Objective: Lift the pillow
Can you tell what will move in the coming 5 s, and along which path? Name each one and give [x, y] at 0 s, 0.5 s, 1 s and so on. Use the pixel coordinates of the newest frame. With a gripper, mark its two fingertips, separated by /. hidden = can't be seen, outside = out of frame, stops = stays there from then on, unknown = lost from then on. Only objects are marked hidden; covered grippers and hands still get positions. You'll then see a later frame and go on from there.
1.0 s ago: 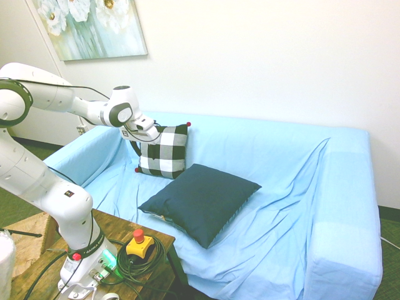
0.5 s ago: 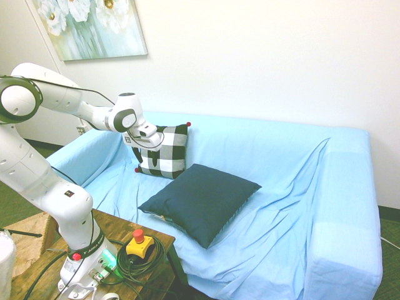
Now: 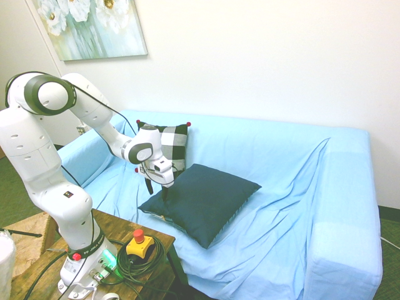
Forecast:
teal striped pillow: [200, 201] [200, 201] [200, 201] [202, 199] [211, 183] [219, 166] [223, 160] [228, 155] [232, 150] stops
gripper: [164, 197]/[153, 192] [167, 223]/[157, 215] [179, 228]/[169, 220] [189, 221]/[179, 214] [205, 200]/[194, 193] [221, 164]/[208, 160] [234, 136]/[221, 134] [238, 123]/[225, 122] [239, 119]/[226, 118] [235, 111]/[222, 111] [217, 116]/[205, 116]

